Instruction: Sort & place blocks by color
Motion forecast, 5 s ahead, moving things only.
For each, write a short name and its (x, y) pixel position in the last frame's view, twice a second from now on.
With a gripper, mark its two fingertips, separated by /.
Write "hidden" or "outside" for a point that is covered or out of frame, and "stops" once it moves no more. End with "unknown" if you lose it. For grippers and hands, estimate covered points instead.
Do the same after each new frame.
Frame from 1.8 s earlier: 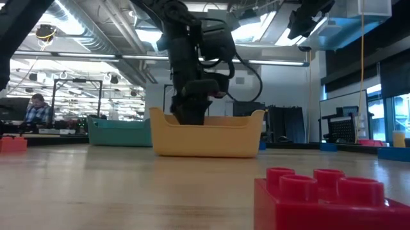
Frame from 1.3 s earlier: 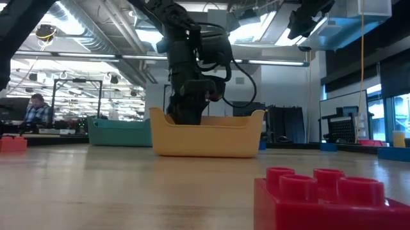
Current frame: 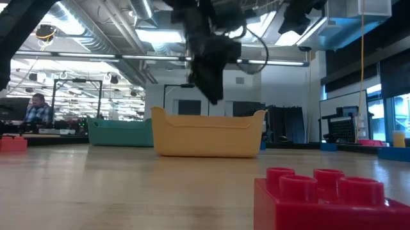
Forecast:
blue block: (259, 145) (259, 145) (259, 145) (259, 145) (259, 145) (259, 145) (259, 145) (260, 144) (259, 126) (257, 93) (251, 51)
robot's left gripper: (215, 104)/(220, 99) (192, 87)/(196, 85) (178, 45)/(183, 41) (173, 36)/(178, 33) (173, 37)/(177, 33) (172, 37)/(177, 34) (172, 37)/(177, 34) (172, 37)/(177, 34) (171, 38)/(175, 36) (186, 39)/(190, 35) (213, 26)/(212, 21)
robot's right gripper: (285, 18)/(279, 32) (288, 42)/(288, 52) (265, 75)/(273, 82) (249, 115)/(260, 117) (255, 139)/(265, 140) (251, 141)/(261, 142) (251, 153)/(262, 154) (254, 153)/(259, 153) (262, 137)/(265, 137) (260, 95)/(261, 95) (251, 56)/(252, 55)

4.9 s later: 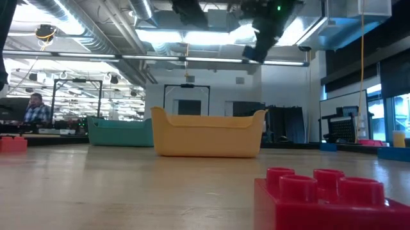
blue block: (254, 54) (242, 38) (240, 36) (240, 35) (239, 34) (232, 31) (203, 22) (174, 13) (151, 5) hidden hidden
robot's left gripper: (208, 29)/(207, 23) (226, 27)/(225, 23) (230, 24)/(230, 23) (233, 32)/(233, 32) (235, 31)/(235, 31) (236, 31)/(236, 30) (226, 40)/(226, 40) (197, 25)/(197, 23) outside outside outside
robot's right gripper: (254, 61)/(255, 61) (240, 45)/(241, 44) (238, 43)/(239, 42) (235, 39)/(236, 39) (235, 38)/(236, 38) (234, 38)/(235, 39) (237, 38)/(240, 38) (252, 15)/(255, 17) (258, 16)/(260, 18) stops

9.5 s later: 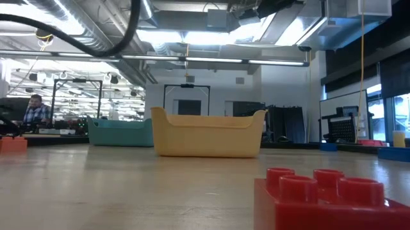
blue block: (329, 147) (329, 147) (329, 147) (329, 147) (329, 147) (329, 147) (328, 147) (324, 147) (317, 146) (321, 146) (324, 146)
robot's left gripper: outside outside (66, 54)/(66, 54) (99, 70)/(99, 70) (121, 58)/(121, 58) (137, 45)/(137, 45) stops
robot's right gripper: (258, 12)/(259, 18) (259, 14)/(261, 20) (275, 35)/(285, 40) (305, 61)/(319, 62) (316, 96)/(330, 94) (315, 126)/(329, 124) (318, 143)/(331, 140) (315, 146)/(328, 144) (307, 145)/(319, 145) (308, 146)/(318, 146) (315, 146)/(325, 145)

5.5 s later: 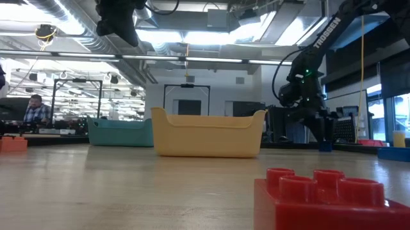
blue block: (325, 146) (325, 146) (323, 144) (321, 142) (325, 144) (329, 148) (333, 151) stops
robot's right gripper: (321, 145)/(329, 144) (322, 145)/(327, 145) (321, 145)/(324, 145) (317, 143)/(320, 143) (300, 128)/(300, 128) (316, 96)/(316, 96) (326, 67)/(325, 68) (315, 76)/(310, 80) (287, 76)/(285, 81) (307, 93)/(300, 97) (326, 113)/(313, 118)

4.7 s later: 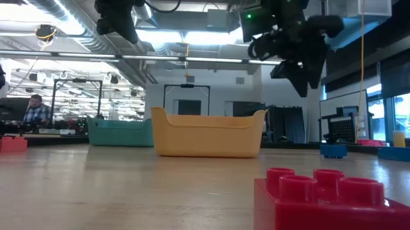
robot's right gripper: (314, 90)/(304, 97) (332, 132)/(318, 134) (325, 140)/(312, 140) (322, 140)/(311, 141) (330, 144)/(318, 146) (328, 147)/(316, 148) (329, 143)/(317, 144) (320, 142)/(309, 143) (323, 141)/(311, 143) (320, 146)/(309, 147) (318, 147)/(307, 148)

